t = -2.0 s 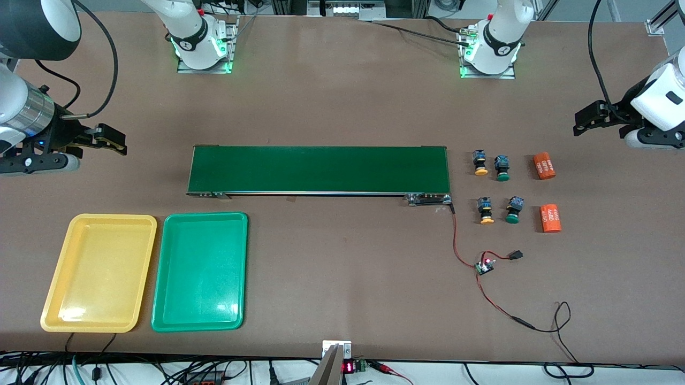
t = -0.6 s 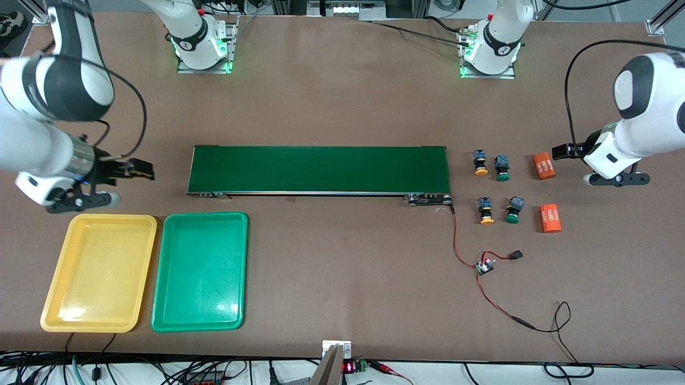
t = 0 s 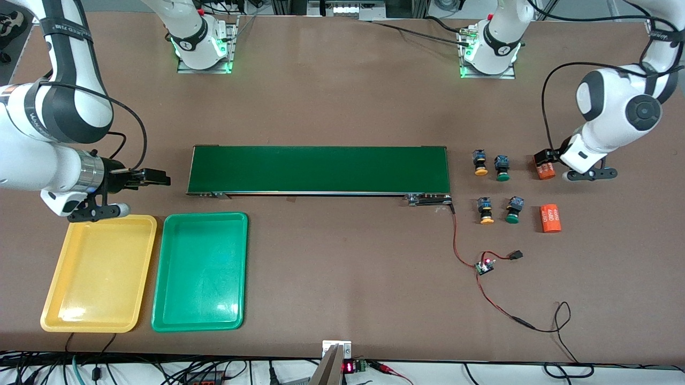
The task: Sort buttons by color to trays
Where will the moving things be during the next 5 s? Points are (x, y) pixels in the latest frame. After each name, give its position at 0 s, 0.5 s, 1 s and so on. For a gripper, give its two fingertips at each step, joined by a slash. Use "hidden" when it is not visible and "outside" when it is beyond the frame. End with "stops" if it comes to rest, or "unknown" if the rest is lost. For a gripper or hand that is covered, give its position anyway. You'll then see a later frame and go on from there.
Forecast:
orange cylinder: (544, 166) (544, 166) (539, 166) (501, 169) (442, 164) (418, 164) (406, 165) (401, 166) (394, 166) (388, 166) (380, 166)
robot's left gripper: (538, 164)/(567, 162) (532, 168)/(557, 166) (535, 166)/(549, 166) (496, 162)/(510, 170) (441, 156)/(448, 169) (411, 158)/(414, 171) (413, 154)/(416, 176) (467, 172)/(488, 196) (469, 184)/(499, 191) (476, 201)/(504, 204) (476, 205)/(488, 206)
robot's right gripper: (138, 186)/(168, 182) (142, 186)/(171, 182) (142, 186)/(170, 182) (140, 186)/(169, 182) (140, 185)/(169, 181) (140, 185)/(169, 181) (141, 184)/(170, 181) (157, 172)/(186, 167) (189, 145)/(220, 145) (226, 145)/(257, 147) (241, 150)/(272, 149)

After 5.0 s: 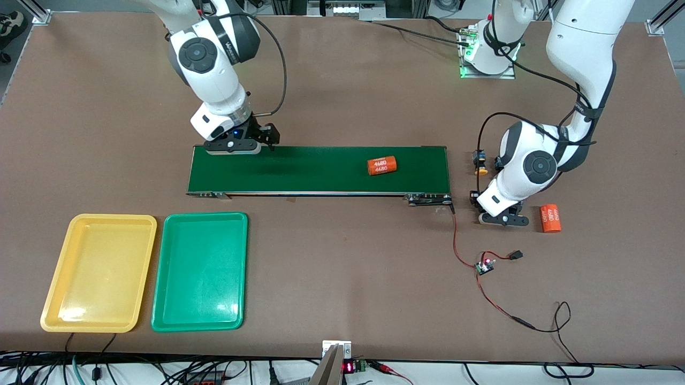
orange cylinder: (381, 166) (375, 166) (368, 166) (360, 166) (354, 166) (347, 166) (342, 166) (336, 166) (329, 166) (323, 166) (317, 166)
yellow push button: hidden hidden hidden (411, 171) (406, 170) (400, 170) (395, 170) (388, 170) (382, 170) (375, 170) (370, 170)
yellow push button: (479, 163) (479, 163) (479, 163) (479, 163) hidden (479, 163) (479, 163) (478, 165) (478, 170) (444, 169) (425, 170)
robot's left gripper: (475, 204)/(489, 206) (476, 200)/(487, 201) (413, 163)/(424, 163) (407, 165)/(425, 164) (450, 164)/(481, 158) (470, 154)/(499, 151) (464, 154)/(489, 152) (468, 158)/(478, 157) (472, 162)/(482, 161) (429, 161)/(440, 162) (417, 162)/(437, 163)

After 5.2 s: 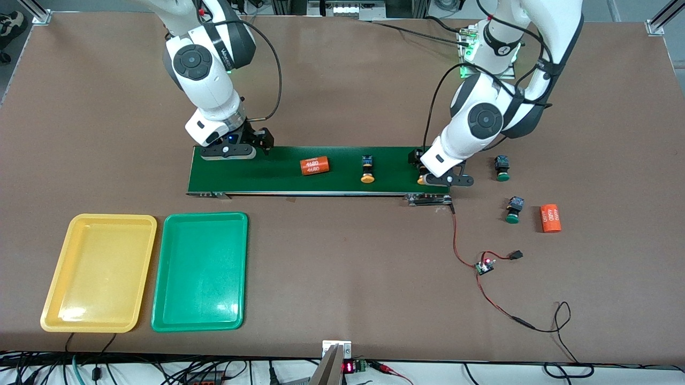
orange cylinder: (314, 166) (307, 166) (301, 166) (295, 166) (289, 166) (283, 166) (277, 166) (271, 166) (265, 166) (259, 166) (253, 166)
yellow push button: (367, 170) (361, 170) (355, 170) (348, 169) (342, 169) (335, 169) (330, 169) (324, 169) (317, 170) (310, 172) (256, 188)
yellow push button: (422, 171) (416, 171) (410, 171) (404, 171) (398, 171) (392, 171) (386, 171) (380, 171) (374, 171) (368, 171) (362, 171)
green push button: (514, 210) (514, 210) hidden hidden hidden (486, 204) hidden hidden hidden (411, 169) (407, 169)
robot's left gripper: (414, 164)/(442, 166) (451, 168)/(481, 166) (504, 195)/(534, 201) (502, 202)/(529, 213) (507, 202)/(520, 207) (488, 197)/(500, 201) (428, 179)/(440, 179) (417, 163)/(429, 162) (418, 169)/(446, 167) (485, 192)/(517, 189) (544, 218)/(576, 220)
robot's right gripper: (234, 154)/(265, 153) (233, 155)/(264, 154) (232, 156)/(262, 156) (231, 157)/(261, 156) (248, 152)/(279, 152) (286, 158)/(316, 159) (291, 163)/(321, 165) (298, 159)/(328, 160) (303, 163)/(330, 164) (311, 170)/(321, 170) (263, 181)/(274, 181)

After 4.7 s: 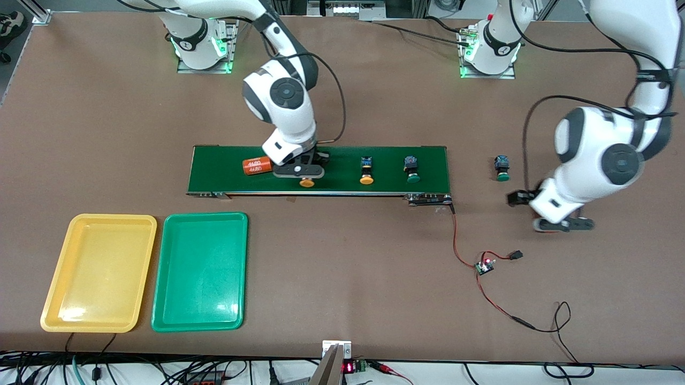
orange cylinder: (257, 166) (251, 166) (245, 166) (238, 166) (231, 166) (225, 167) (218, 167) (213, 167) (206, 167) (200, 167) (194, 167)
orange cylinder: (550, 218) (549, 218) (548, 218) (533, 208) hidden hidden (419, 174) (412, 170) (405, 168) (399, 167) (393, 166)
yellow push button: (307, 173) (229, 195) (150, 218) (111, 236) (107, 244) (113, 245) stops
yellow push button: (366, 171) (360, 171) (354, 171) (347, 171) (340, 171) (334, 171) (328, 171) (321, 171) (315, 171) (309, 171) (303, 171)
green push button: (411, 169) (405, 169) (399, 169) (392, 169) (386, 169) (379, 169) (373, 169) (366, 169) (360, 169) (354, 169) (348, 169)
robot's left gripper: (510, 203)/(542, 202) (543, 219)/(574, 219) (538, 219)/(559, 219) (531, 211)/(547, 212) (474, 188)/(488, 196) (435, 168)/(442, 182) (420, 167)/(421, 182) (418, 158)/(421, 187) (457, 168)/(467, 197) (485, 160)/(510, 179) (493, 163)/(521, 171)
robot's right gripper: (303, 171)/(314, 172) (228, 193)/(240, 193) (139, 214)/(151, 213) (97, 238)/(109, 236) (88, 245)/(108, 240) (86, 242)/(119, 234) (133, 210)/(165, 205) (213, 182)/(245, 181) (213, 181)/(245, 181) (237, 176)/(268, 177) (264, 166)/(293, 170)

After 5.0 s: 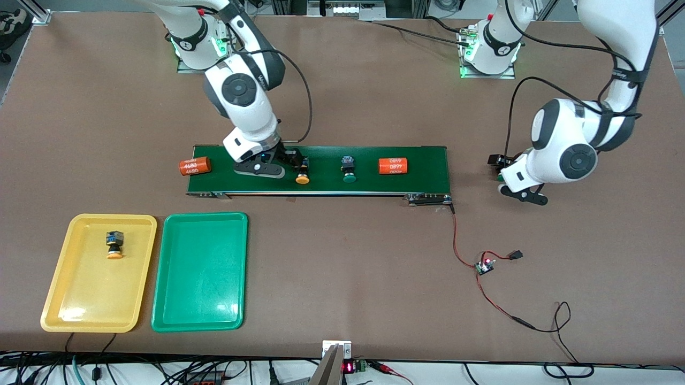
orange cylinder: (194, 167) (187, 166) (168, 190) stops
orange cylinder: (393, 166) (386, 166) (380, 166) (373, 166) (367, 166) (361, 166) (354, 166) (347, 166) (340, 166) (333, 166) (327, 166)
yellow push button: (303, 171) (296, 171) (290, 171) (283, 171) hidden (146, 217) (131, 230) (130, 241) stops
green push button: (348, 169) (342, 169) (336, 169) (330, 169) (323, 169) (316, 169) (310, 169) (302, 169) (295, 169) (289, 169) (282, 169)
green push button: (502, 168) hidden (502, 168) (500, 168) (506, 173) (467, 170) (428, 169) (416, 169) (409, 169) (402, 169) (395, 169)
robot's left gripper: (493, 163)/(521, 170) (489, 160)/(516, 163) (489, 162)/(515, 164) (494, 163)/(507, 164) (500, 165)/(511, 166) (462, 165)/(475, 166) (414, 160)/(426, 161) (409, 163)/(433, 164) (453, 157)/(486, 156) (531, 134)/(570, 136) (557, 135)/(598, 136)
robot's right gripper: (265, 166)/(294, 169) (271, 164)/(300, 168) (273, 164)/(301, 167) (279, 170)/(289, 171) (240, 187)/(251, 188) (160, 211)/(171, 211) (122, 228)/(133, 226) (122, 239)/(132, 236) (108, 242)/(137, 235) (145, 214)/(175, 212) (216, 182)/(246, 183)

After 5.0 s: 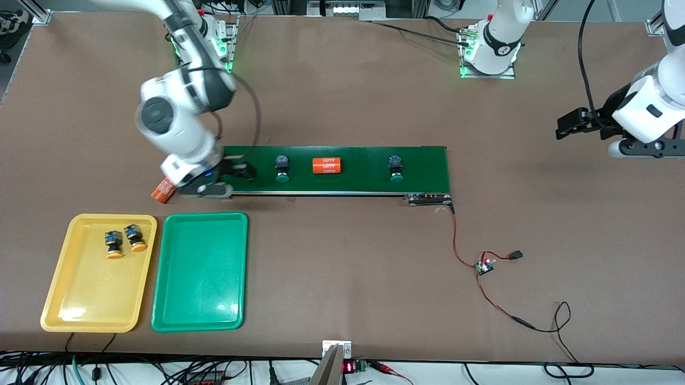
orange cylinder: (326, 166) (320, 166) (313, 166) (307, 166) (301, 166) (295, 166) (288, 166) (283, 166) (276, 166) (270, 166) (263, 166)
green push button: (281, 169) (276, 169) (269, 170) (243, 189) (216, 208) (190, 228) (184, 241) (188, 245) stops
green push button: (395, 169) (389, 169) (383, 169) (377, 169) (370, 169) (364, 169) (358, 169) (353, 169) (346, 169) (339, 169) (332, 169)
robot's left gripper: (559, 135)/(599, 136) (568, 130)/(611, 130) stops
robot's right gripper: (220, 181)/(250, 181) (250, 166)/(278, 166) (255, 161)/(282, 161) (261, 164)/(274, 163) (231, 187)/(244, 187) (187, 221)/(200, 220) (174, 238)/(188, 236) (171, 231)/(200, 227) (218, 183)/(248, 183) (266, 152)/(296, 154) (281, 151)/(310, 156)

